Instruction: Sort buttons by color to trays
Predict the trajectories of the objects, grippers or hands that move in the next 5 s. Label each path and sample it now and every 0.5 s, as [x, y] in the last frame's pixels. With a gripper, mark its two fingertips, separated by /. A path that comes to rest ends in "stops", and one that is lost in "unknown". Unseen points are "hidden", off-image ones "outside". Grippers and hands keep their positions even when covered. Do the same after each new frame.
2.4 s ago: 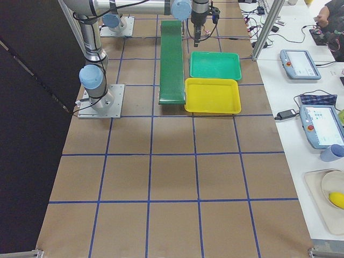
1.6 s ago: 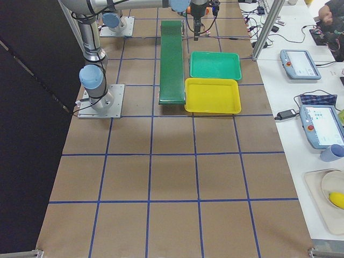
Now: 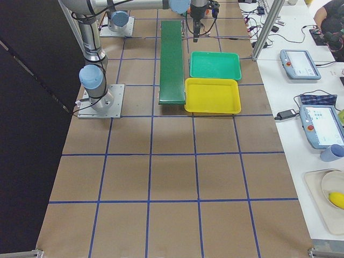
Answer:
robot's left gripper: [191, 1]/[192, 6] [190, 5]/[190, 10] [189, 8]/[189, 13] [189, 10]/[189, 14] [190, 7]/[190, 10] [190, 5]/[189, 8] [177, 14]/[173, 16] [173, 20]/[167, 21] [177, 19]/[168, 21] [182, 6]/[173, 10] [181, 2]/[176, 6]

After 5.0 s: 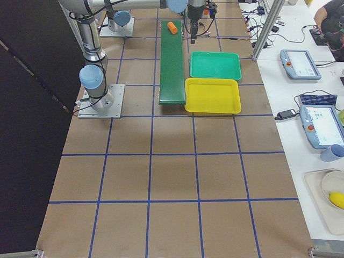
orange cylinder: [172, 27] [171, 30] [171, 31] [171, 32] [171, 34] [171, 35] [171, 36] [171, 38] [171, 40] [171, 41] [172, 43]
robot's left gripper: [181, 2]/[176, 6] [180, 8]/[176, 12] [181, 12]/[177, 15] [181, 10]/[179, 12] [180, 9]/[177, 11] [173, 19]/[169, 20] [173, 23]/[167, 25] [179, 11]/[169, 15] outside/[170, 4] outside/[173, 5] [176, 2]/[172, 7]
robot's right gripper: [192, 33]/[192, 43] [192, 34]/[192, 44] [192, 34]/[192, 44] [191, 36]/[191, 45] [190, 36]/[190, 46] [190, 36]/[190, 46] [190, 36]/[190, 46] [190, 36]/[190, 46] [189, 39]/[189, 49] [188, 44]/[188, 54] [179, 49]/[179, 59]

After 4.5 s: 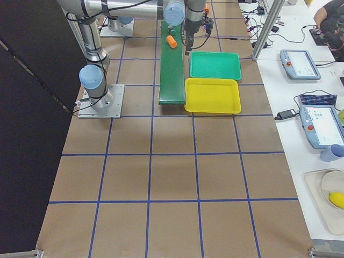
orange cylinder: [171, 41] [172, 43] [172, 45] [172, 47] [172, 49] [172, 51] [173, 53] [173, 54] [173, 56] [173, 58] [173, 60]
robot's left gripper: outside/[173, 5] [176, 2]/[172, 7] [174, 5]/[171, 10] [174, 6]/[171, 10] [177, 4]/[175, 8] [180, 8]/[180, 12] [175, 16]/[176, 21] [170, 21]/[171, 27] [174, 17]/[175, 23] [184, 5]/[185, 10] outside/[186, 1]
robot's right gripper: [187, 44]/[187, 54] [179, 49]/[178, 59] [168, 50]/[167, 60] [165, 49]/[164, 60] [164, 56]/[164, 66] [166, 63]/[167, 73] [167, 64]/[170, 73] [167, 65]/[172, 74] [167, 66]/[171, 75] [165, 66]/[171, 75] [163, 67]/[174, 74]

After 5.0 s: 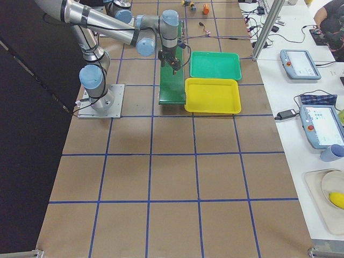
orange cylinder: [173, 60] [172, 62] [172, 63] [172, 65] [172, 67] [171, 68] [171, 70] [171, 71] [172, 73] [172, 75] [172, 76]
robot's left gripper: outside/[186, 1] outside/[186, 1] [186, 0]/[186, 5] [185, 3]/[186, 6] outside/[187, 1] [185, 3]/[185, 5] [177, 15]/[177, 17] [175, 25]/[175, 27] [176, 20]/[176, 26] [185, 3]/[185, 9] outside/[192, 2]
robot's right gripper: [164, 67]/[174, 74] [162, 69]/[176, 72] [162, 71]/[176, 70] [162, 71]/[176, 70] [162, 72]/[176, 71] [161, 71]/[176, 72] [161, 73]/[175, 74] [161, 73]/[175, 74] [163, 73]/[178, 74] stops

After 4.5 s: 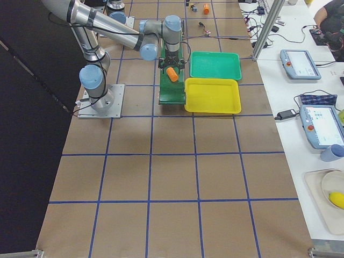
orange cylinder: [172, 75] [172, 76] [172, 78] [173, 80] [173, 82] [173, 84] [173, 86] [173, 88] [174, 90] [174, 91] [175, 93]
green push button: hidden hidden hidden hidden hidden [173, 70] [175, 70] [178, 69] [184, 69] [192, 70] [201, 71]
robot's left gripper: [185, 2]/[186, 8] outside/[193, 2] [193, 0]/[196, 5] [190, 1]/[194, 6] [191, 3]/[194, 7] [191, 5]/[195, 9] [190, 7]/[193, 11] [190, 7]/[193, 11] [191, 4]/[194, 8] [188, 10]/[189, 14] [175, 17]/[176, 21]
robot's right gripper: [164, 73]/[178, 74] [164, 74]/[178, 75] [164, 76]/[178, 76] [164, 75]/[178, 76] [167, 73]/[180, 72] [167, 72]/[180, 71] [170, 72]/[179, 71] [173, 71]/[179, 70] [189, 66]/[194, 65] [203, 65]/[208, 64] [201, 68]/[210, 66]

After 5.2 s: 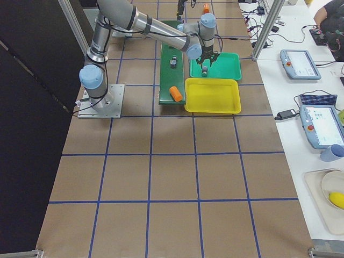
orange cylinder: [176, 94] [180, 104] [183, 114] [187, 123] [192, 123] stops
green push button: [174, 62] hidden hidden hidden [173, 74] [173, 75] [173, 76] [172, 78] [175, 77] [185, 71] [198, 66]
robot's left gripper: [173, 20]/[173, 25] [174, 23]/[174, 28] [180, 14]/[180, 20] [194, 1]/[195, 7] outside/[207, 5] [207, 3]/[207, 8] [206, 5]/[207, 9] [206, 5]/[207, 9] [205, 4]/[206, 9] [205, 6]/[206, 11] [203, 8]/[204, 12]
robot's right gripper: [198, 67]/[210, 66] [186, 70]/[200, 70] [169, 77]/[183, 78] [165, 81]/[179, 82] [165, 81]/[179, 82] [165, 80]/[179, 80] [165, 79]/[178, 80] [165, 80]/[178, 80] [169, 80]/[176, 81] [186, 72]/[192, 71] [198, 68]/[204, 67]

